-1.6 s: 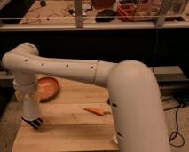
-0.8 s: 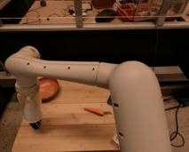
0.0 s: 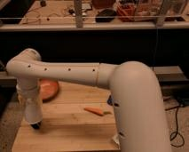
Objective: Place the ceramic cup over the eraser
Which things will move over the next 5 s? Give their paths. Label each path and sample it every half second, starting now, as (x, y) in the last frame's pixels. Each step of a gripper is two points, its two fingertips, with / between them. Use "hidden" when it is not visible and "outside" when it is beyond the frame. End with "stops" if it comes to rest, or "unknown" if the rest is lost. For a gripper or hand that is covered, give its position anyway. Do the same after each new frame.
white ceramic cup: (33, 112) (34, 113) (34, 114) (35, 114) (35, 115) (36, 115) (38, 116) (38, 116) (39, 116) stops
black eraser: (35, 123) (36, 123) (36, 123) (37, 123) (37, 123) (38, 123) stops
robot's right gripper: (33, 106)/(31, 105) (34, 107)/(32, 106) (35, 108)/(33, 107) (35, 108)/(33, 108) (36, 109)/(33, 109) (37, 110)/(33, 109) (39, 110)/(34, 109) (39, 111)/(34, 110) (41, 111)/(34, 110) (42, 111)/(35, 110) (44, 111)/(34, 109)

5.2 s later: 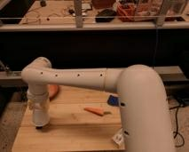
robot's right gripper: (44, 111)/(34, 109) (45, 111)/(34, 109) (45, 111)/(35, 110) (45, 111)/(35, 110) (46, 112)/(35, 110) (47, 112)/(34, 110) (48, 112)/(34, 110) (48, 113)/(35, 110) (49, 113)/(34, 110) (50, 113)/(34, 110) (51, 113)/(33, 110)

